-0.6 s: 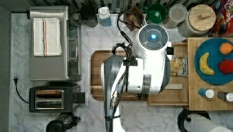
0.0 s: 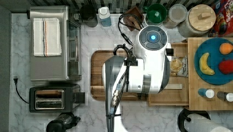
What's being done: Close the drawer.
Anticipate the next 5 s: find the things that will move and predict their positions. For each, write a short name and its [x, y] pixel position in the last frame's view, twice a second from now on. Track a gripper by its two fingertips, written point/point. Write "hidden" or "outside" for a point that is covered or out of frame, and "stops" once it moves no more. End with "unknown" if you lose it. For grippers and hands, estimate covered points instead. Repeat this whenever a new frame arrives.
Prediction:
wooden drawer with black handle: [169, 74] [169, 74] [169, 74] [169, 74] [169, 74] [169, 74] [172, 74] [177, 74] [183, 74] [191, 74] [203, 74]
gripper: [141, 64]/[138, 61] [143, 68]/[133, 60] [142, 67]/[125, 61] [129, 71]/[120, 68] [116, 71]/[113, 71] [121, 72]/[118, 72] [126, 72]/[123, 72] [134, 70]/[131, 70] [146, 71]/[144, 72] [158, 71]/[155, 71] [173, 70]/[170, 71]

